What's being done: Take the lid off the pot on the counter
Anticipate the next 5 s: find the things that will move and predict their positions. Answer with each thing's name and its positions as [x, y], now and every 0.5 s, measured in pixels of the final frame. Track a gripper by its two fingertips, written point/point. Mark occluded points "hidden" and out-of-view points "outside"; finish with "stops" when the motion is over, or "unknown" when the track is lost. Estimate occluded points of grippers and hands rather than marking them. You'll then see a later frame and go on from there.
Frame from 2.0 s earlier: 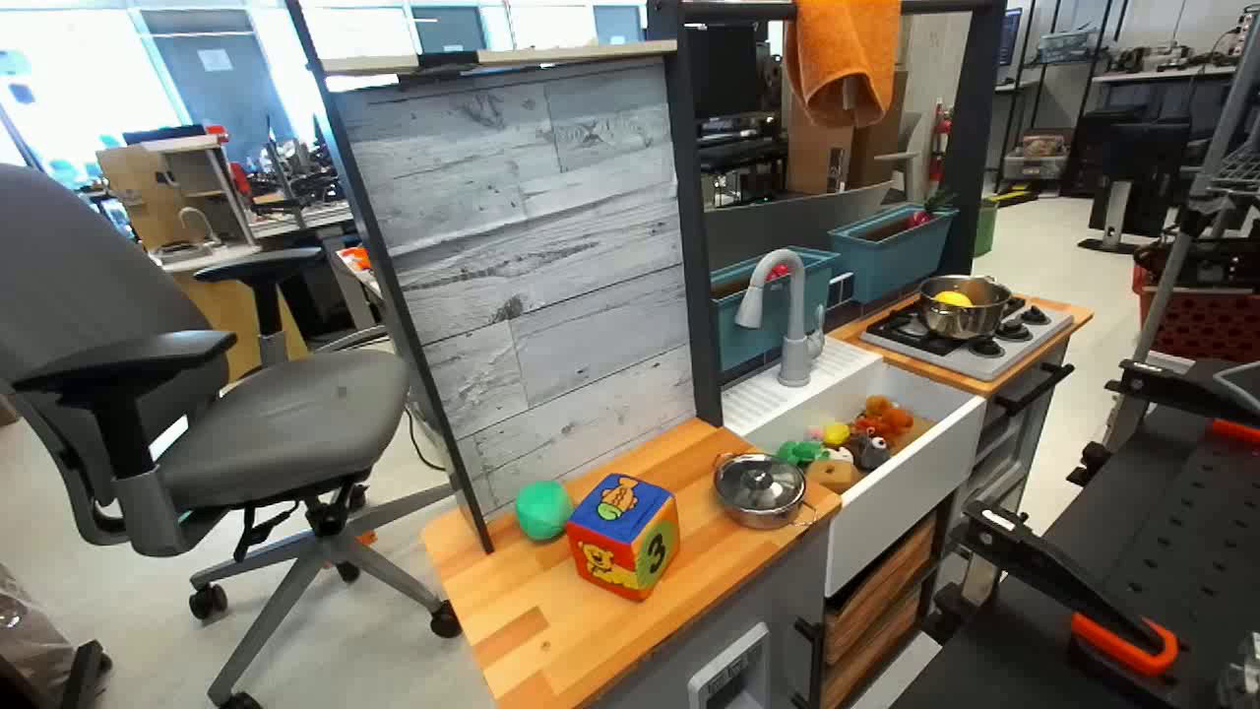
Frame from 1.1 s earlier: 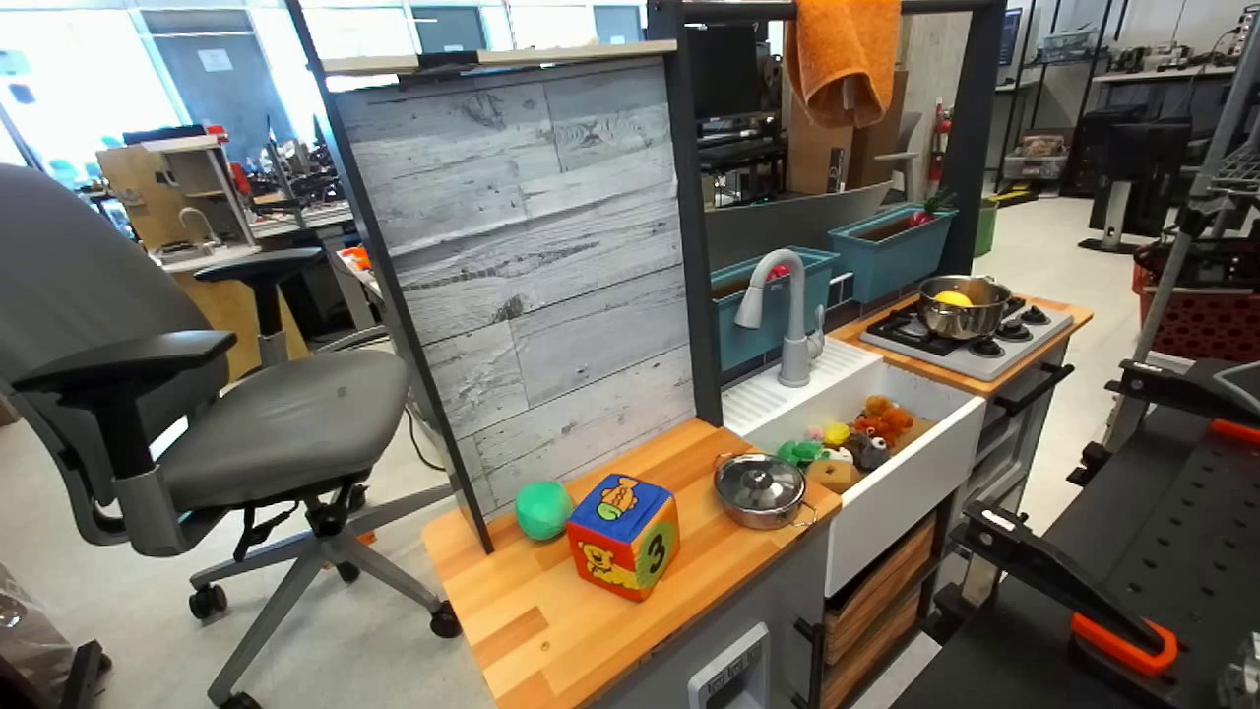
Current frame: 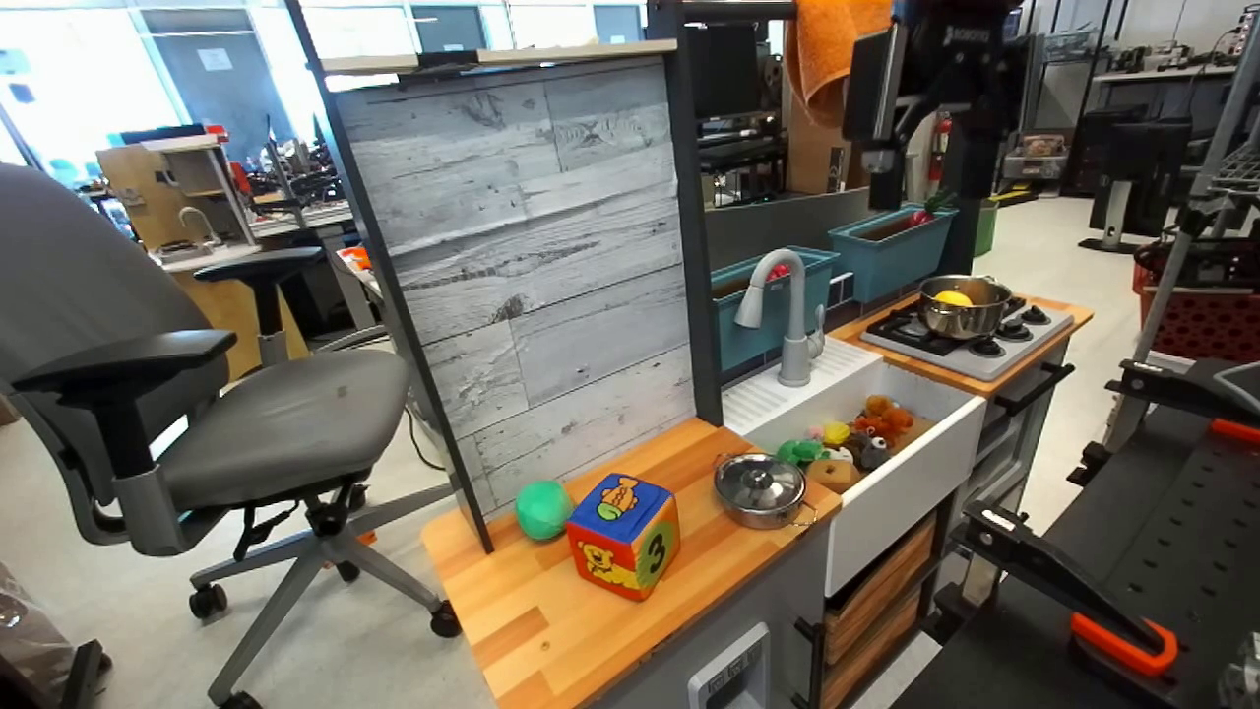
gripper: [973, 197]/[891, 210] [903, 278]/[828, 299] [861, 319]/[795, 345] [817, 367]/[759, 398] [787, 404]/[734, 439] [784, 421]/[731, 458] [795, 436]/[743, 475] [795, 444]/[749, 480] [789, 455]/[758, 479] [773, 470]/[771, 471] [773, 469]/[769, 472]

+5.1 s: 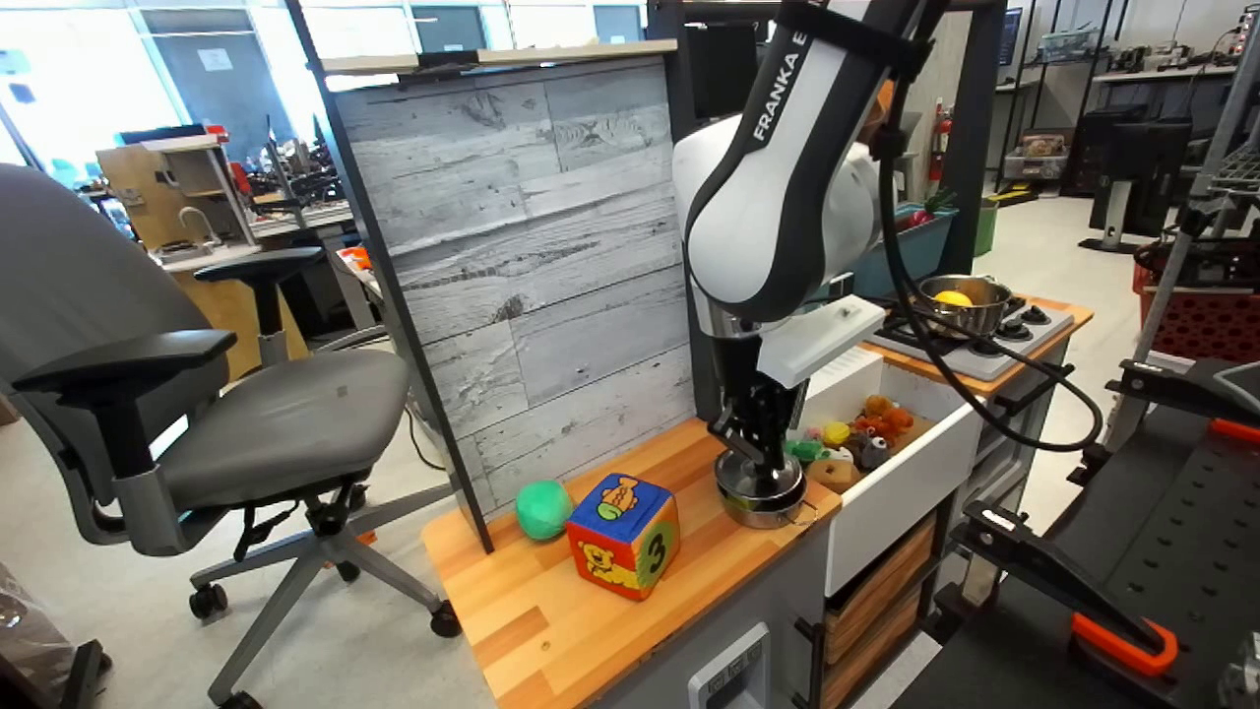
gripper: [774, 467]/[767, 473] [784, 448]/[750, 477] [788, 437]/[741, 477] [784, 434]/[736, 475] [780, 426]/[731, 462] [771, 405]/[726, 432] [774, 414]/[729, 440] [764, 413]/[721, 439] [748, 407]/[706, 435] [787, 405]/[745, 435] [824, 365]/[778, 391]

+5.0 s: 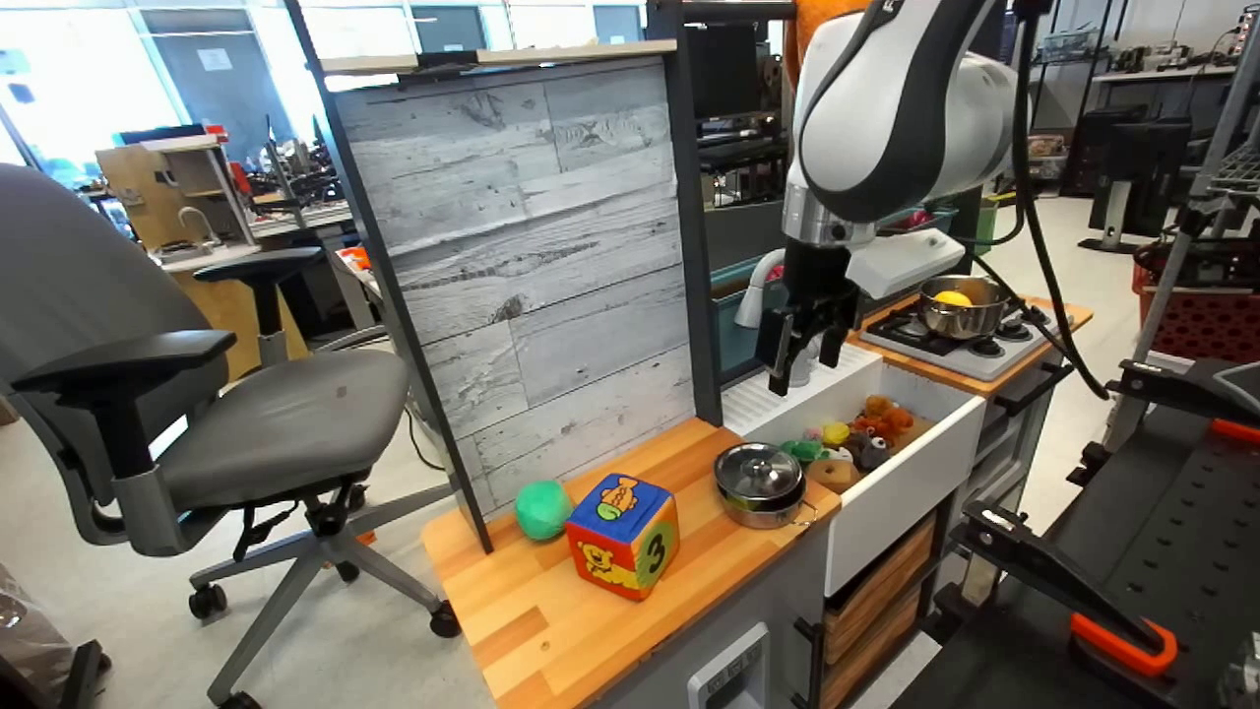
small steel pot lid with knob: [758, 471] [758, 471] [758, 471] [756, 471] [745, 470] [734, 469] [733, 468] [731, 450] [742, 373] [742, 346] [727, 370]
gripper: [824, 365]/[778, 391] [859, 373]/[817, 400] [814, 418]/[774, 447] [781, 451]/[745, 479] [761, 447]/[734, 468] [756, 446]/[729, 467] [757, 446]/[730, 467] [747, 444]/[720, 464] [765, 355]/[736, 368] [769, 332]/[738, 340] [766, 362]/[734, 371]

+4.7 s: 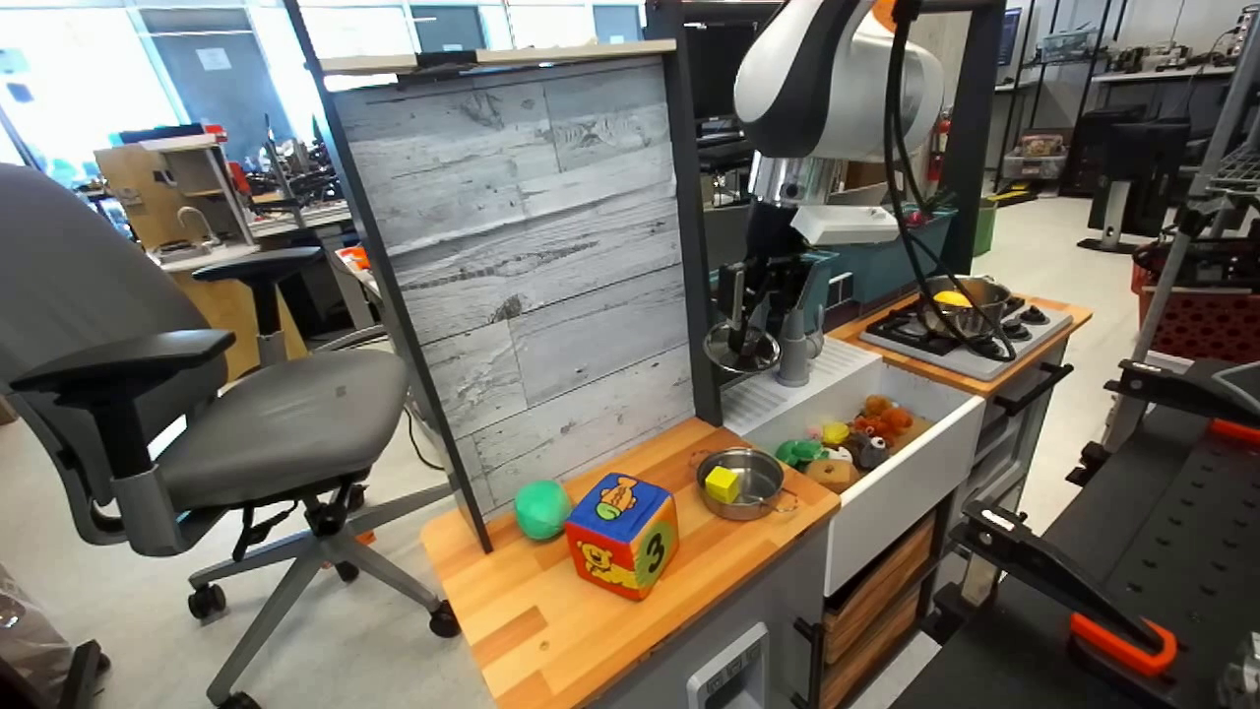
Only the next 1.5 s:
small steel pot lid with knob: [742, 349] [714, 389] [702, 412] [706, 428]
gripper: [770, 339]/[738, 347] [750, 383]/[718, 393] [729, 399]/[696, 410] [733, 416]/[701, 427]

